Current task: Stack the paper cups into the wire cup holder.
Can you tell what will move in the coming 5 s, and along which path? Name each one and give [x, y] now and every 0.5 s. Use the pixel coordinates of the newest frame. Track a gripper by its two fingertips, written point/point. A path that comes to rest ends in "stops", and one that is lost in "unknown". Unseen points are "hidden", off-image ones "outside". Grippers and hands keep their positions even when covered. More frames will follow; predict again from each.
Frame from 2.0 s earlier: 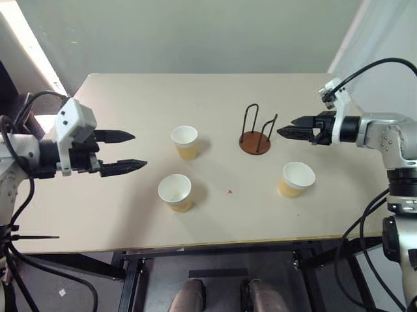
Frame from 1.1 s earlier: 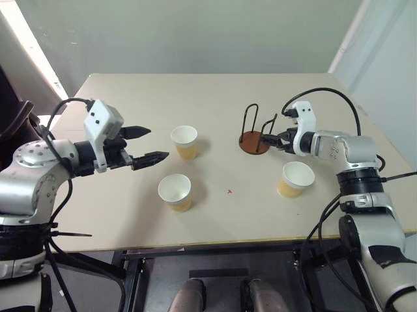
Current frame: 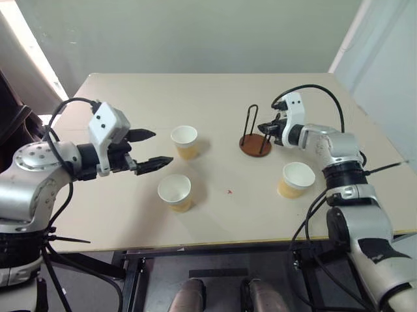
wire cup holder with brown base: [257, 133] [237, 177] [229, 182] stops
yellow and white paper cup: [296, 179] [296, 179] [296, 179] [296, 179] [296, 179] [296, 179] [295, 175] [268, 156] [239, 142] [225, 177] [225, 177]
left gripper: [156, 134]/[174, 159] [179, 158]/[186, 189] [180, 168]/[182, 201] [182, 166]/[184, 199] [191, 161]/[191, 194] [182, 150]/[185, 187] [192, 158]/[194, 197] [181, 161]/[183, 198] [171, 165]/[175, 200] [169, 168]/[174, 204] [164, 153]/[164, 185]
right gripper: [262, 125]/[257, 127] [238, 170]/[236, 174] [231, 175]/[229, 179] [250, 171]/[242, 198] [292, 161]/[290, 190] [291, 176]/[291, 200] [298, 179]/[293, 187] [276, 159]/[270, 169] [249, 145]/[244, 158] [232, 150]/[248, 175] [218, 136]/[220, 170]

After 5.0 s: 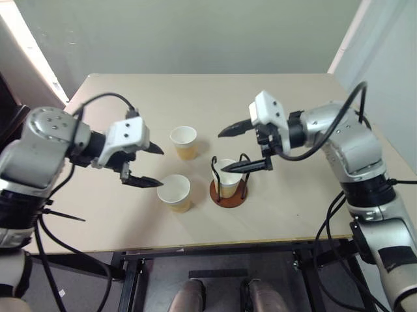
wire cup holder with brown base: [229, 183] [229, 183] [229, 183] [236, 183] [238, 183] stops
yellow and white paper cup: [225, 177] [225, 177] [225, 177] [235, 177] [237, 178] [240, 180] stops
yellow and white paper cup: [176, 192] [171, 194] [167, 196] [196, 154] [231, 153] [237, 160] [239, 166] [242, 172] [244, 177] stops
yellow and white paper cup: [183, 143] [183, 143] [183, 143] [192, 141] [194, 142] [197, 142] [197, 143] [197, 143] [197, 144] [194, 146] [193, 147]
left gripper: [164, 153]/[164, 185] [167, 167]/[167, 184] [169, 179]/[171, 183] [201, 135]/[202, 140] [240, 135]/[240, 140] [247, 143]/[247, 148] [242, 146]/[240, 153] [220, 142]/[216, 154] [197, 138]/[192, 154] [193, 146]/[188, 163] [190, 151]/[190, 155]
right gripper: [218, 136]/[220, 170] [222, 140]/[221, 173] [228, 144]/[225, 174] [280, 131]/[279, 164] [294, 135]/[290, 167] [301, 138]/[294, 171] [298, 136]/[288, 168] [282, 126]/[271, 154] [266, 115]/[253, 141] [265, 122]/[253, 148] [274, 125]/[262, 153]

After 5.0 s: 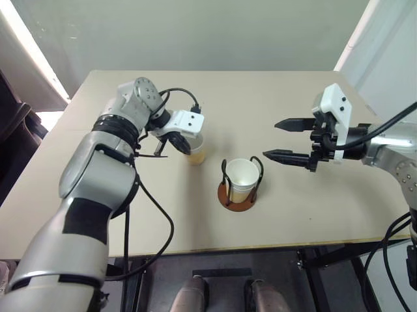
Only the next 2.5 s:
wire cup holder with brown base: [239, 186] [240, 187] [239, 186] [239, 186] [239, 186] [231, 188]
yellow and white paper cup: [240, 183] [242, 184] [240, 183] [240, 183] [240, 183] [232, 185]
yellow and white paper cup: [242, 177] [244, 179] [242, 178] [242, 178] [242, 178] [233, 180]
yellow and white paper cup: [193, 147] [226, 97] [243, 144] [238, 161] [242, 174] [233, 175]
left gripper: [190, 151]/[190, 155] [220, 105]/[220, 109] [232, 148]/[231, 153] [226, 163]/[224, 168] [238, 155]/[222, 170] [172, 153]/[167, 174]
right gripper: [274, 125]/[262, 153] [295, 136]/[292, 170] [301, 134]/[296, 170] [300, 135]/[295, 170] [299, 136]/[293, 172] [291, 151]/[289, 177]

